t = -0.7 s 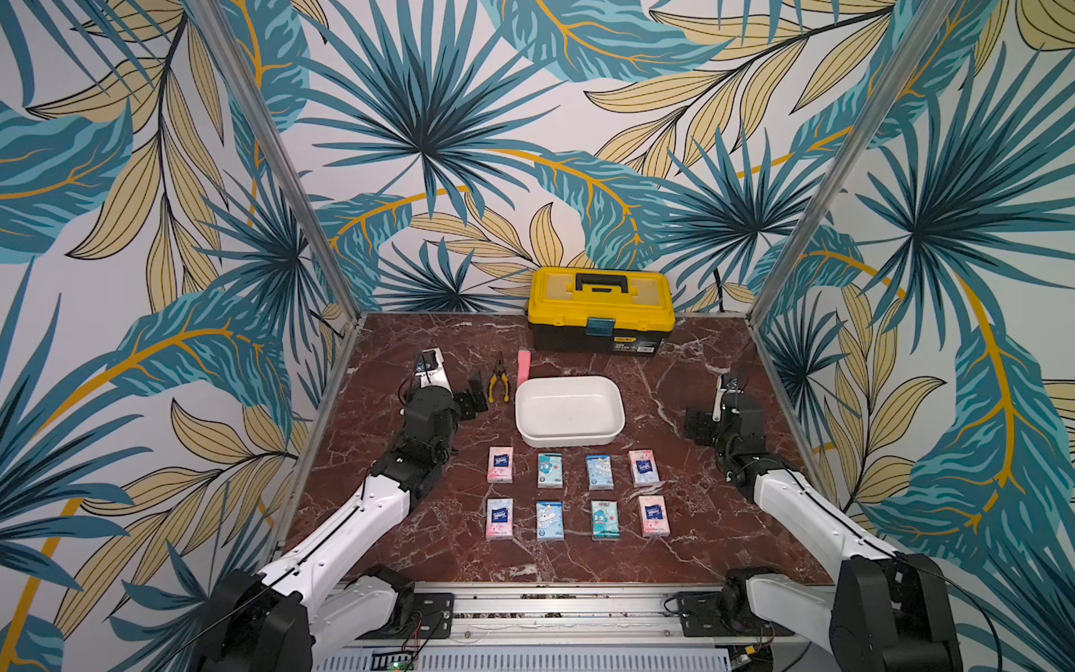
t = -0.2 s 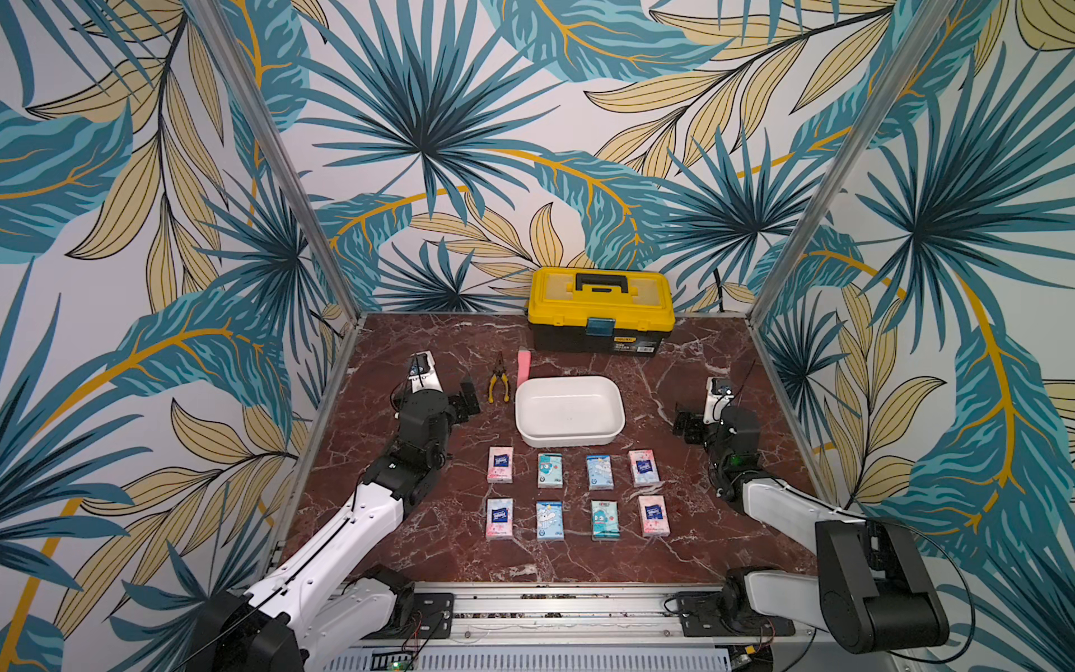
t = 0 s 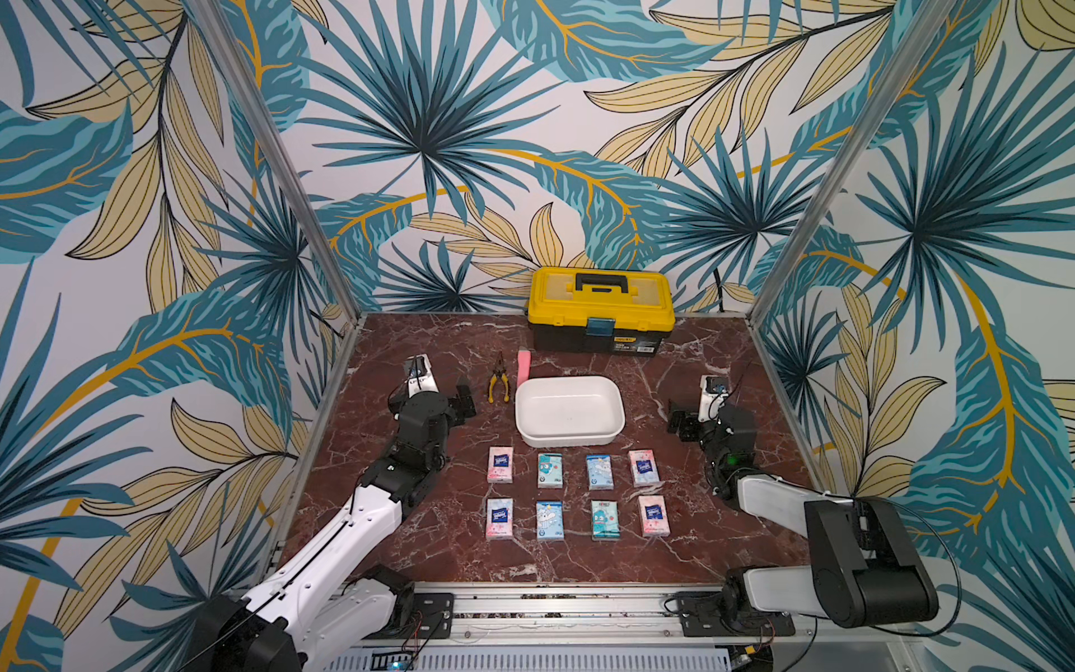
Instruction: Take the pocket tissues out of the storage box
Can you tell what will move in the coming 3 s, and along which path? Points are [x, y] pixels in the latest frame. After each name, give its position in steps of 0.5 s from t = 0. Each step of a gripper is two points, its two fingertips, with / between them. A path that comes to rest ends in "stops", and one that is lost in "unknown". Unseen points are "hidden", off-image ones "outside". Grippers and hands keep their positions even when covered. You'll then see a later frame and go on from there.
robot's left gripper: [414, 388]/[461, 378] [396, 400]/[443, 392] [393, 406]/[438, 401] [380, 405]/[425, 398] [394, 399]/[436, 396] [397, 403]/[439, 401] unknown

